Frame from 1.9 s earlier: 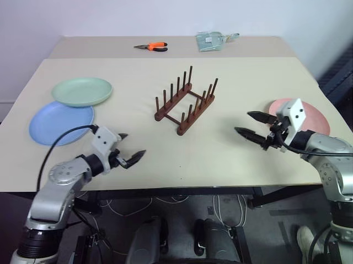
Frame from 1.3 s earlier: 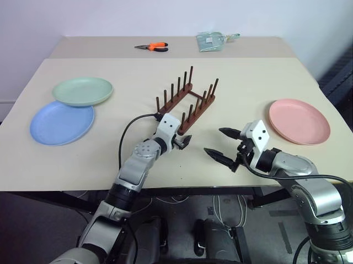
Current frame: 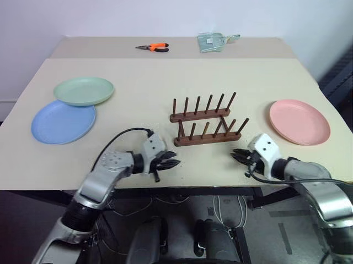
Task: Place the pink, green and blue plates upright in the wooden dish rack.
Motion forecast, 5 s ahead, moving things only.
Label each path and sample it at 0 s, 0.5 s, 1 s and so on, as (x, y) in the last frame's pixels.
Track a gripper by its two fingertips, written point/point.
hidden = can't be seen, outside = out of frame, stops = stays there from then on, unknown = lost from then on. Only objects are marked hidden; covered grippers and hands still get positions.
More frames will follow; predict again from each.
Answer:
wooden dish rack: (206, 123) (205, 118) (204, 112) (203, 107) stops
pink plate: (299, 121) (299, 121) (300, 121) (302, 119) (283, 107) (259, 92) (237, 82) (234, 84) stops
green plate: (82, 91) (82, 91) (82, 91) (82, 91) (82, 91) (82, 91) (82, 91) (84, 89) (95, 80) (141, 72) (171, 72)
left gripper: (176, 155)/(181, 161) (184, 148)/(188, 155) (185, 143)/(189, 150) (184, 139)/(188, 147) (174, 136)/(181, 146) (164, 131)/(174, 144) (152, 120)/(169, 138) (60, 84)/(76, 79) (67, 84)/(76, 84) (109, 75)/(113, 77) (139, 64)/(142, 67)
right gripper: (232, 150)/(230, 154) (243, 140)/(240, 144) (264, 130)/(261, 135) (280, 122)/(278, 126) (270, 97)/(268, 100) (257, 67)/(254, 70) (249, 41)/(246, 42) (297, 10)/(265, 21) (240, 61)/(219, 85) (197, 84)/(185, 114) (179, 94)/(176, 110)

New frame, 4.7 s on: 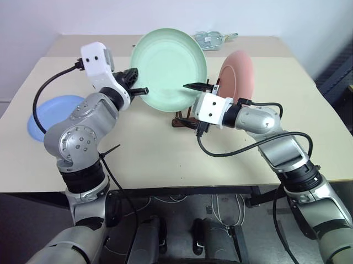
green plate: (169, 70) (172, 74) (193, 63) (210, 63) (205, 80) (205, 85) (210, 86) (208, 86) (206, 85) stops
blue plate: (62, 119) (62, 119) (58, 120) (54, 122) (54, 122) (56, 121) (66, 116) (98, 90) (145, 50) (154, 50) (163, 56)
left gripper: (135, 69)/(137, 71) (141, 61)/(145, 64) (130, 90)/(146, 94) (149, 132)/(163, 147) (132, 126)/(147, 139) (52, 108)/(67, 107) (42, 129)/(48, 128) (69, 104)/(73, 106) (109, 58)/(113, 60) (118, 64)/(123, 67) (128, 99)/(137, 105)
right gripper: (183, 86)/(175, 117) (176, 100)/(177, 105) (194, 80)/(193, 83) (209, 64)/(207, 66) (208, 61)/(202, 68) (210, 39)/(193, 69) (184, 70)/(171, 108) (173, 81)/(164, 111) (160, 83)/(159, 104) (157, 83)/(158, 88) (163, 69)/(163, 73)

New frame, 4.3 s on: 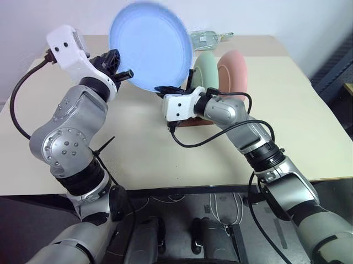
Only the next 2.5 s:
blue plate: (151, 47) (159, 54) (168, 60) (176, 77) (179, 86) (180, 86)
left gripper: (114, 50)/(118, 52) (124, 85)/(131, 90) (133, 120)/(145, 128) (140, 135)/(153, 145) (138, 137)/(151, 147) (135, 137)/(147, 148)
right gripper: (154, 88)/(156, 94) (161, 75)/(161, 79) (167, 61)/(166, 64) (181, 54)/(168, 65) (238, 77)/(218, 96) (272, 109)/(255, 128)

